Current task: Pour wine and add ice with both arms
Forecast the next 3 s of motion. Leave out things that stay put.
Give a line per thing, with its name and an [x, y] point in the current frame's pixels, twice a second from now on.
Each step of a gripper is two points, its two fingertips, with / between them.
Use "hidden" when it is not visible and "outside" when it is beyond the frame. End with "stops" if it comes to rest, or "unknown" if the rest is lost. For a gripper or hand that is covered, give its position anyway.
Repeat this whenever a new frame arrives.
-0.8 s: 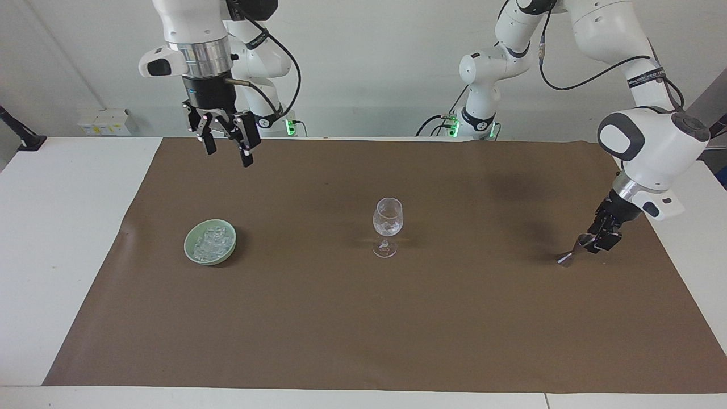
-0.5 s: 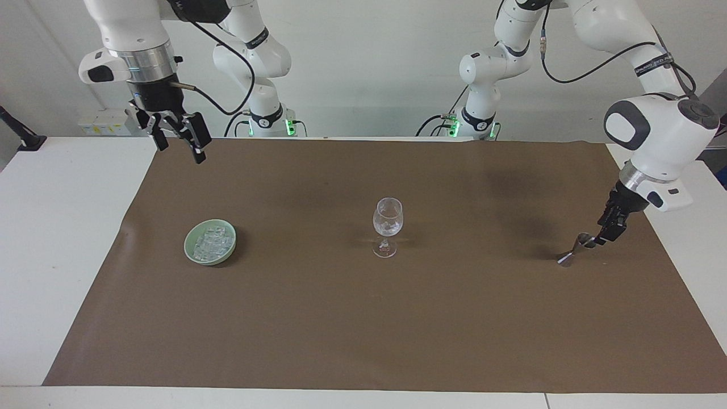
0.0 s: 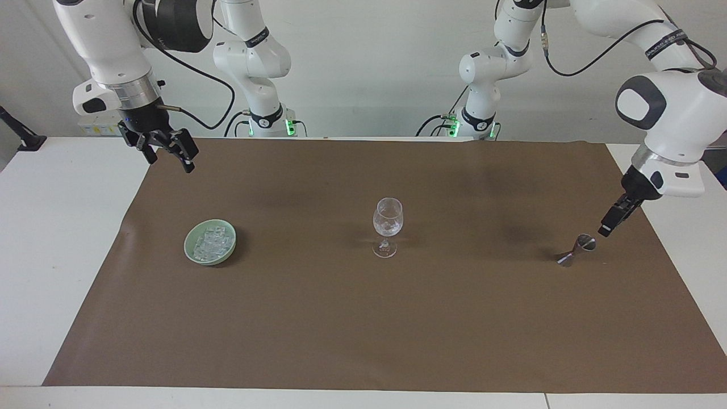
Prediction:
robot's left gripper: [604, 235]/[618, 220] [592, 205]/[618, 197] [579, 178]/[616, 174] [576, 169]/[617, 167] [586, 157]/[625, 153] [574, 159]/[611, 156] [574, 158]/[611, 155]
robot's right gripper: [153, 161]/[188, 170] [159, 160]/[196, 167] [161, 159]/[198, 165] [160, 155]/[197, 161] [163, 138]/[201, 144] stops

